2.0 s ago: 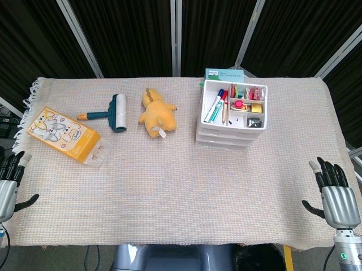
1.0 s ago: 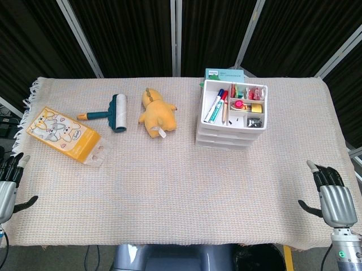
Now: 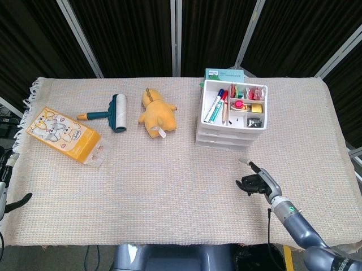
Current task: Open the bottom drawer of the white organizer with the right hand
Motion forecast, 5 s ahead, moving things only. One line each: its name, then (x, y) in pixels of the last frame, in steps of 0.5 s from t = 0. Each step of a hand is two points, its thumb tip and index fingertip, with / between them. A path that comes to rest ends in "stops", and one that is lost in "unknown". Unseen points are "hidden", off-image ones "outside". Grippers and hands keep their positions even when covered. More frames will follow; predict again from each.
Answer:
right robot hand: (236, 181)/(240, 160) (222, 176)/(223, 162) (219, 162)/(217, 155) (221, 157)/(219, 152) (222, 154)/(219, 150) (223, 151)/(220, 147) (225, 148)/(223, 145) (228, 149)/(225, 146) (229, 153)/(227, 149) (229, 158)/(227, 153) (228, 160)/(227, 156)

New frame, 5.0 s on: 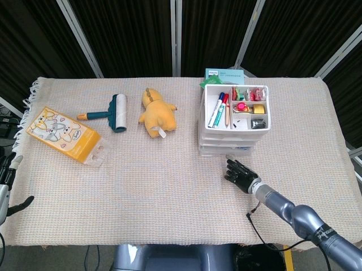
clear plastic drawer: (225, 140) (225, 140) (225, 140) (225, 140) (225, 140) (225, 143) (226, 153) (228, 161) (230, 164) stops
white rectangular eraser: (230, 143) (230, 143) (230, 143) (230, 143) (230, 144) (230, 147) (231, 157) (234, 165) (235, 168) stops
small blue packet: (242, 145) (242, 145) (242, 145) (242, 145) (242, 145) (242, 148) (243, 157) (246, 164) (247, 168) stops
right robot hand: (228, 160)/(227, 156) (228, 171)/(226, 164) (241, 177)/(243, 160) (243, 171)/(245, 151) (237, 170)/(240, 152) (234, 170)/(237, 154) (235, 176)/(236, 164) (239, 182)/(240, 172) (240, 188)/(243, 174) (239, 192)/(245, 168) (243, 181)/(248, 158)

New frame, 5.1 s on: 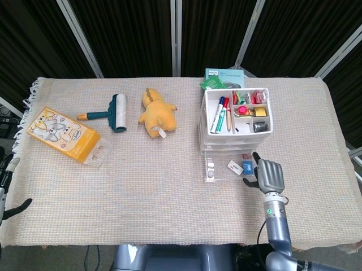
white rectangular eraser: (235, 168) (235, 168) (235, 168) (235, 168) (235, 168) (235, 168) (235, 167) (235, 167) (233, 166) (233, 164) (239, 160)
right robot hand: (244, 179)/(248, 156) (238, 176)/(242, 156) (235, 175)/(241, 157) (233, 174)/(240, 158) (231, 174)/(239, 158) (234, 174)/(241, 159) (235, 173)/(241, 161) (234, 173)/(240, 162) (232, 173)/(237, 163) (232, 171)/(237, 161) (238, 167)/(244, 157)

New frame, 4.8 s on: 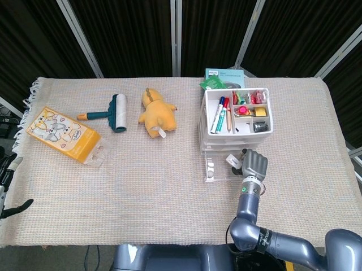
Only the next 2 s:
white rectangular eraser: (234, 161) (246, 158) (283, 157) (300, 169) (304, 182)
right robot hand: (233, 168)/(239, 158) (246, 165)/(253, 156) (281, 164)/(288, 154) (298, 173)/(304, 161) (298, 173)/(307, 156)

